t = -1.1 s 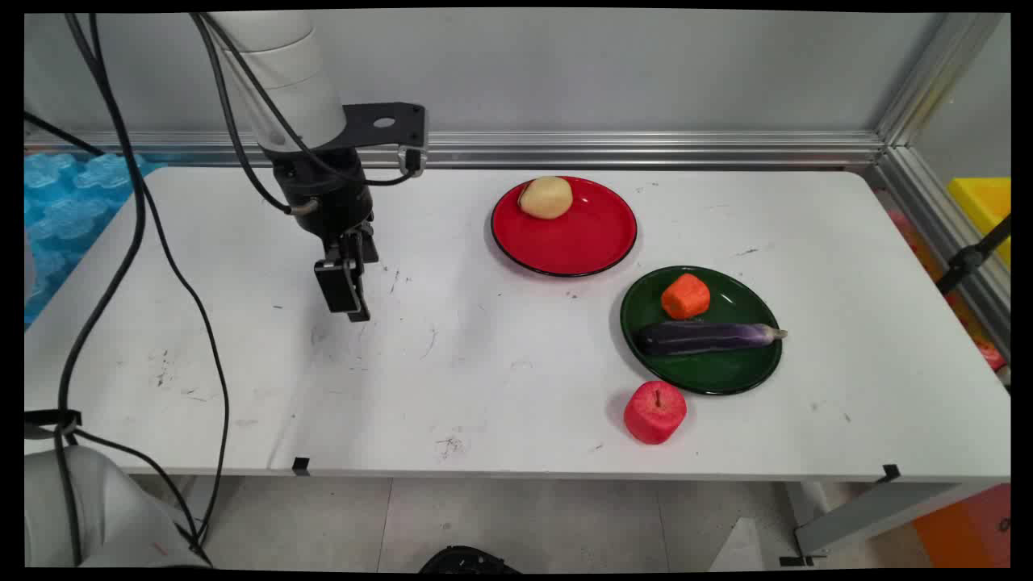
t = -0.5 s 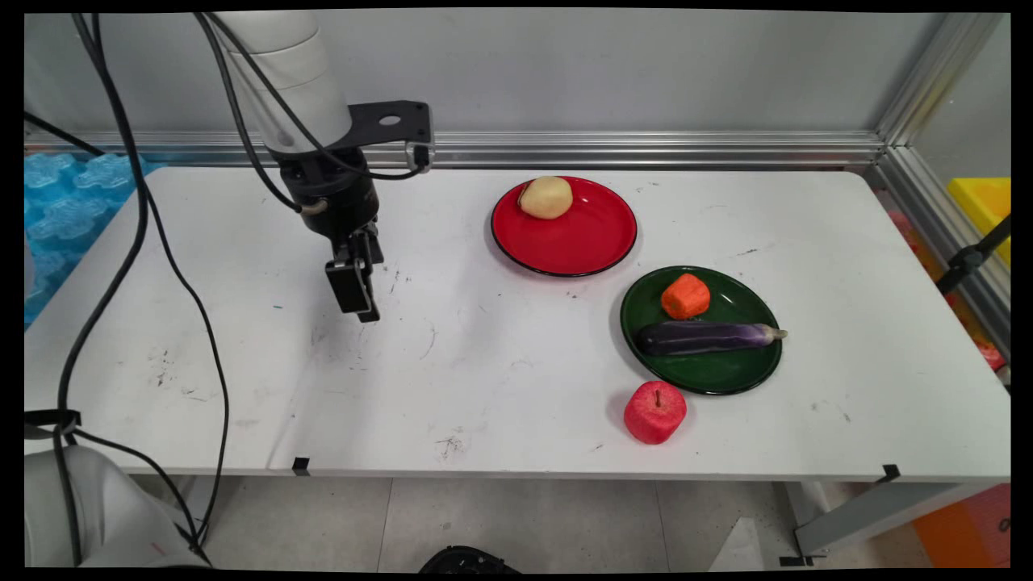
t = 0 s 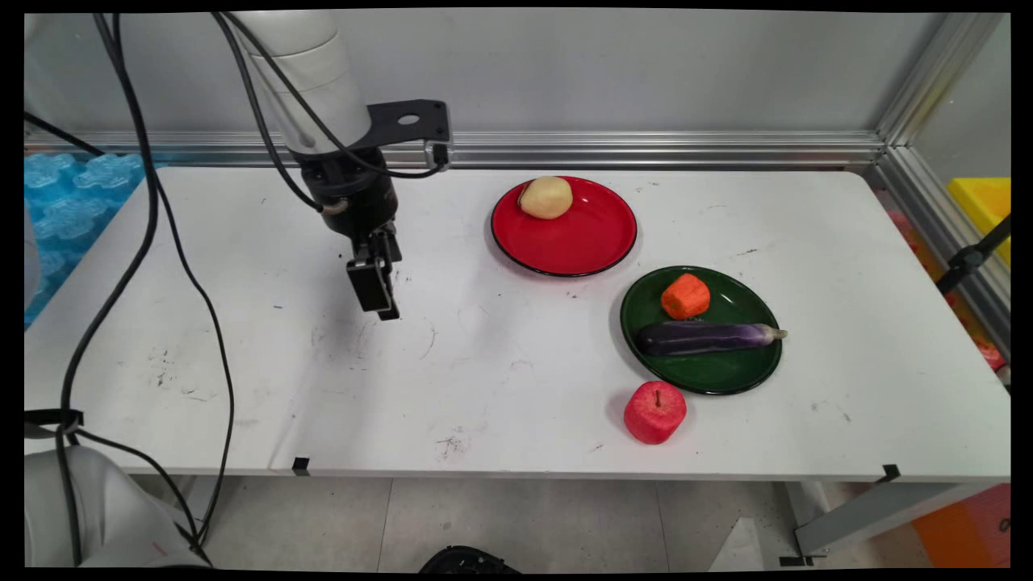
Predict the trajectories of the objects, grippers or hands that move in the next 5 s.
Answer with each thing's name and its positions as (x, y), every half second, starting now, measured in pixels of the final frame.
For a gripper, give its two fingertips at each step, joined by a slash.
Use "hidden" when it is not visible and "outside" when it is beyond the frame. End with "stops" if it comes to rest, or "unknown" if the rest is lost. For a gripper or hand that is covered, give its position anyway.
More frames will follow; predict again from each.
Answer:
black robot gripper: (387, 316)/(394, 258) (424, 308)/(428, 251) (465, 299)/(467, 245) (537, 296)/(532, 241) (612, 302)/(602, 247) (650, 324)/(639, 271) (680, 344)/(668, 294) (684, 354)/(670, 311) (682, 356)/(671, 323) (683, 352)/(675, 329) (692, 345)/(684, 323)

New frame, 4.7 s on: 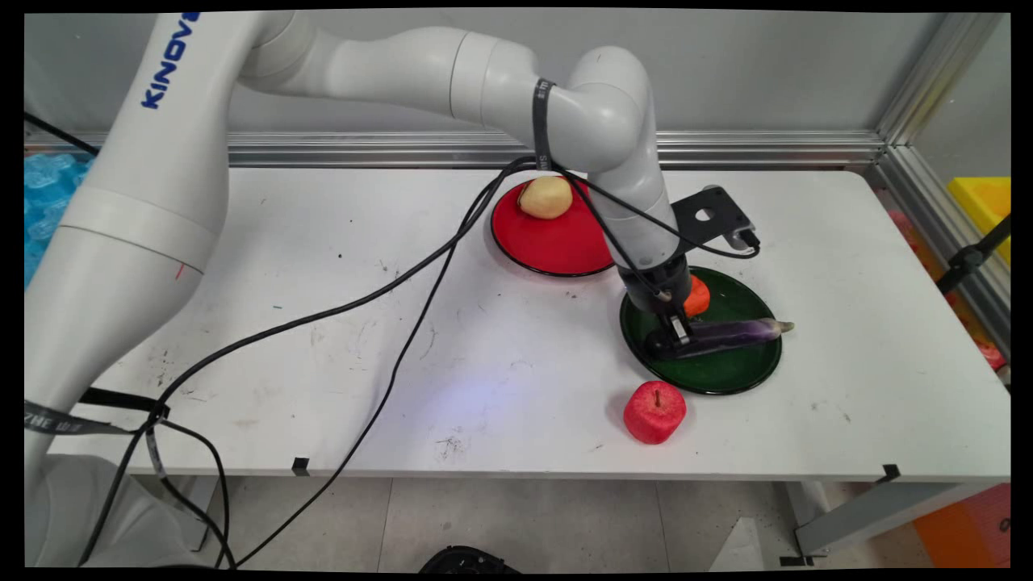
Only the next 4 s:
purple eggplant: (713, 337) (727, 330) (729, 305) (696, 271) (650, 236) (613, 211) (586, 215) (568, 220) (566, 221)
black robot gripper: (686, 350)/(678, 328) (698, 341)/(690, 319) (697, 315)/(689, 293) (662, 277)/(656, 258) (618, 239)/(612, 221) (580, 218)/(575, 200) (554, 222)/(550, 204) (537, 228)/(534, 210) (537, 231)/(534, 213)

